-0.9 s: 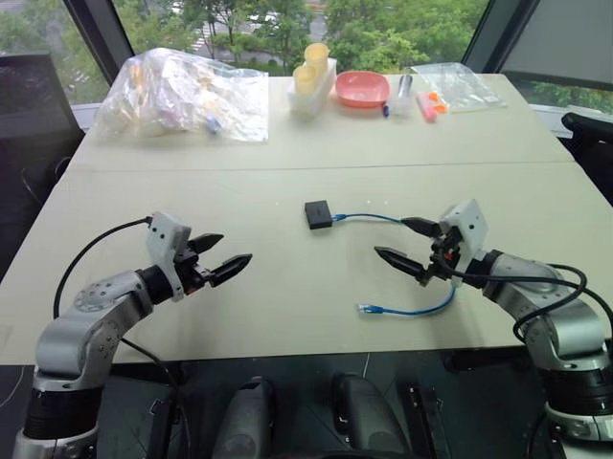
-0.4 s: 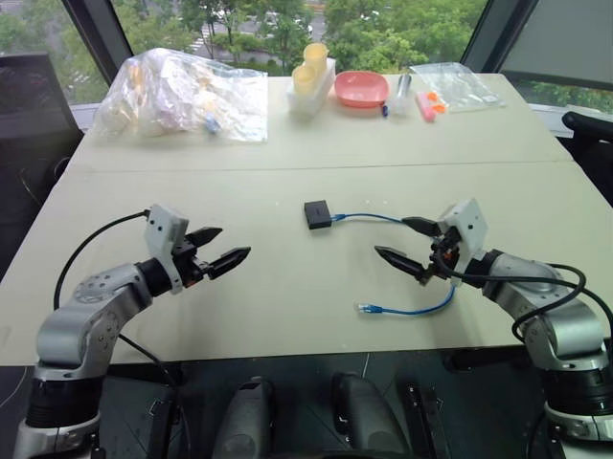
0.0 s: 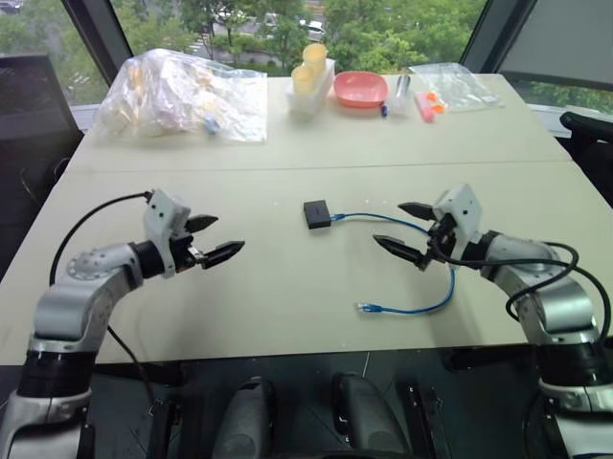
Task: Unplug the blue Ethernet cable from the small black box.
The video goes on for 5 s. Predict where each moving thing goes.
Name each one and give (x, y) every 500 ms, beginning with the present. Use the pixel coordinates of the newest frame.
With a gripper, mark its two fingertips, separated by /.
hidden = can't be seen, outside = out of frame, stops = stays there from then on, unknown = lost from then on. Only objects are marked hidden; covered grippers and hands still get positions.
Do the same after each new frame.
small black box: (318, 214) (315, 214) (311, 214) (315, 192) (319, 170) (315, 159) (303, 152) (303, 151) (306, 152) (307, 155) (308, 157)
blue Ethernet cable: (404, 266) (404, 266) (399, 267) (401, 259) (403, 251) (401, 245) (394, 237) (395, 234) (398, 233) (400, 233) (406, 230)
left gripper: (219, 218)/(245, 242) (229, 210)/(241, 242) (221, 221)/(239, 250) (261, 193)/(274, 212) (301, 164)/(310, 175) (313, 152)/(319, 157) (302, 143)/(306, 146) (302, 142)/(306, 143) (304, 142)/(308, 143) stops
right gripper: (397, 206)/(373, 235) (351, 191)/(338, 224) (330, 216)/(325, 227) (335, 196)/(331, 206) (340, 175)/(338, 184) (345, 174)/(338, 181) (355, 188)/(335, 194) (348, 183)/(330, 187) (336, 173)/(326, 175) (330, 165)/(325, 165) (333, 162)/(328, 162)

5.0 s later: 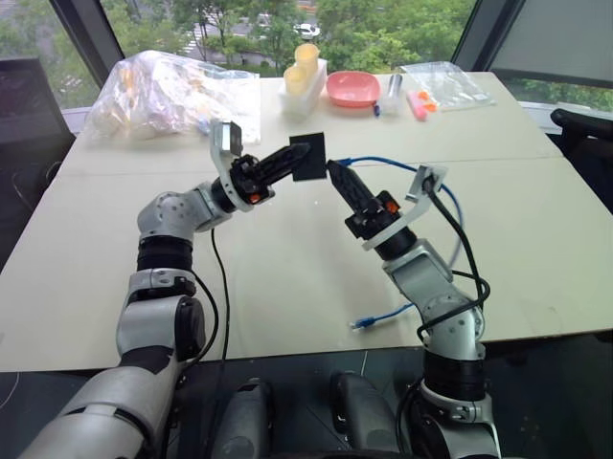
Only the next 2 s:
small black box: (308, 157) (305, 155) (295, 171) (329, 181) (338, 197)
blue Ethernet cable: (406, 230) (406, 231) (448, 242) (440, 262) (437, 271)
left gripper: (306, 144)/(310, 147) (303, 142)/(306, 145) (291, 164)/(296, 167) (332, 171)/(336, 177) (337, 174)/(351, 190)
right gripper: (333, 162)/(328, 162) (330, 158)/(325, 158) (398, 164)/(393, 166) (401, 205)/(376, 209) (403, 219)/(370, 223)

